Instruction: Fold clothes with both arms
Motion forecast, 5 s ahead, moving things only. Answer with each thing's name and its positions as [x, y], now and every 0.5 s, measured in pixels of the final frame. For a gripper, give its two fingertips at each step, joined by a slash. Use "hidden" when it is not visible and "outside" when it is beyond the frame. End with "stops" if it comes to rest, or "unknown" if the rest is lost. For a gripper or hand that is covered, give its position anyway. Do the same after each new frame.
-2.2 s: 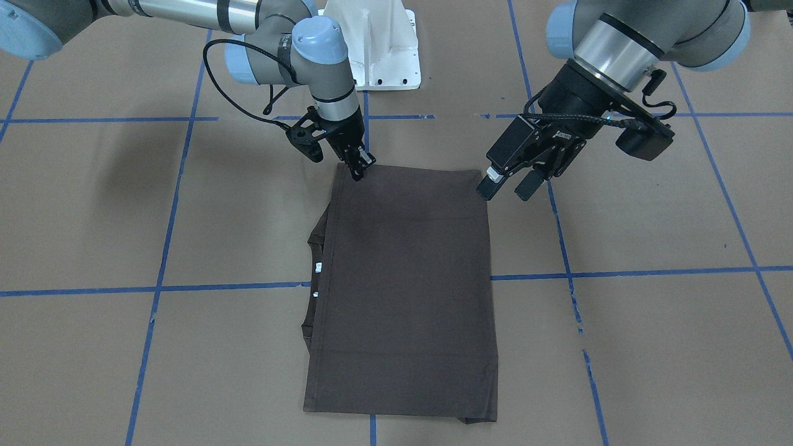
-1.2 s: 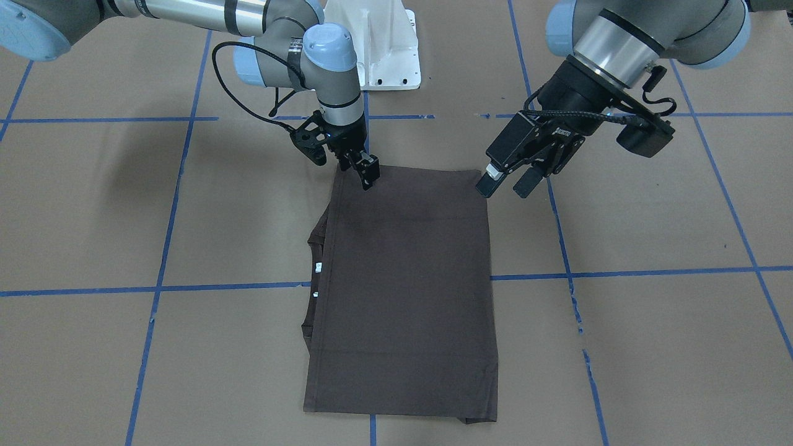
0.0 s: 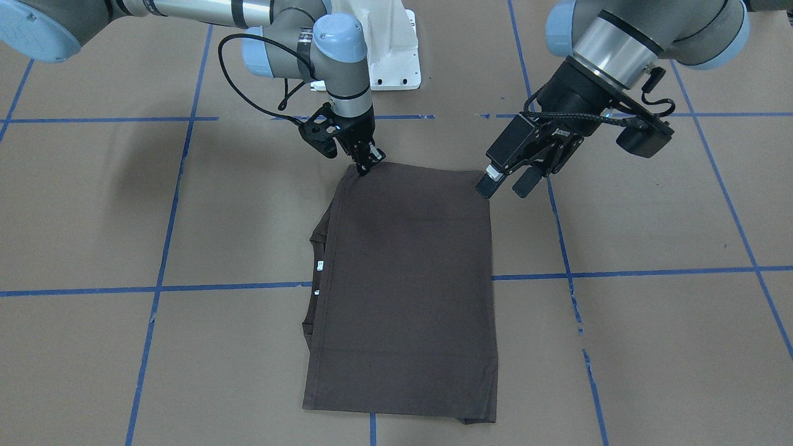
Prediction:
dark brown T-shirt: [404, 292] [396, 279] [388, 265] [379, 252] [379, 251] [379, 251] [375, 228] [370, 206] [369, 212] [373, 237] [377, 248]
robot's left gripper: [518, 194]/[484, 192] [520, 200]/[489, 203] [494, 183]/[463, 190] [469, 166]/[441, 175] [456, 153]/[430, 161] [442, 141]/[423, 146] [432, 141]/[432, 141] [418, 99]/[418, 99] [427, 110]/[427, 110] [444, 183]/[444, 183] [465, 252]/[460, 254]
robot's right gripper: [364, 174]/[363, 174] [336, 151]/[335, 151] [329, 139]/[328, 138] [329, 138]/[329, 137] [329, 137]/[328, 137] [329, 137]/[328, 137] [326, 135]/[326, 135] [323, 111]/[322, 110] [313, 121]/[312, 121] [329, 201]/[328, 200] [341, 262]/[339, 261]

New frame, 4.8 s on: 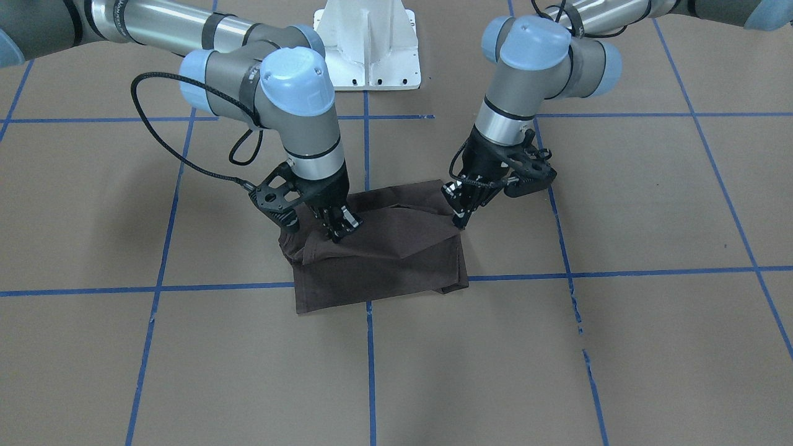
dark brown T-shirt: [377, 248] [379, 250] [380, 252] [380, 253] [380, 255] [386, 264] [393, 273] [396, 279] stops
robot's left gripper: [459, 226]/[458, 226] [491, 298]/[473, 304] [502, 285]/[479, 291] [444, 249]/[440, 249] [402, 242]/[401, 242] [415, 285]/[415, 285] [460, 343]/[460, 343] [511, 381]/[510, 381] [600, 392]/[599, 392] [763, 367]/[763, 367] outside
robot's right gripper: [338, 239]/[337, 239] [351, 316]/[331, 301] [373, 312]/[334, 285] [363, 283]/[345, 273] [337, 275]/[312, 261] [333, 276]/[296, 254] [331, 275]/[295, 254] [326, 276]/[289, 254] [254, 289]/[215, 268] [81, 299]/[32, 287] outside

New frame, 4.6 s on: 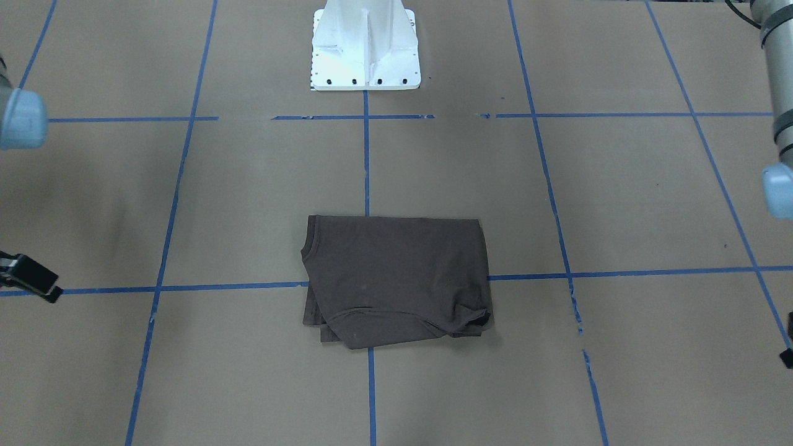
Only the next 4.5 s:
robot's left gripper: [781, 365]/[780, 365] outside outside outside outside outside outside outside/[780, 206] stops
robot's right gripper: [63, 298]/[12, 287] outside outside outside outside outside outside stops

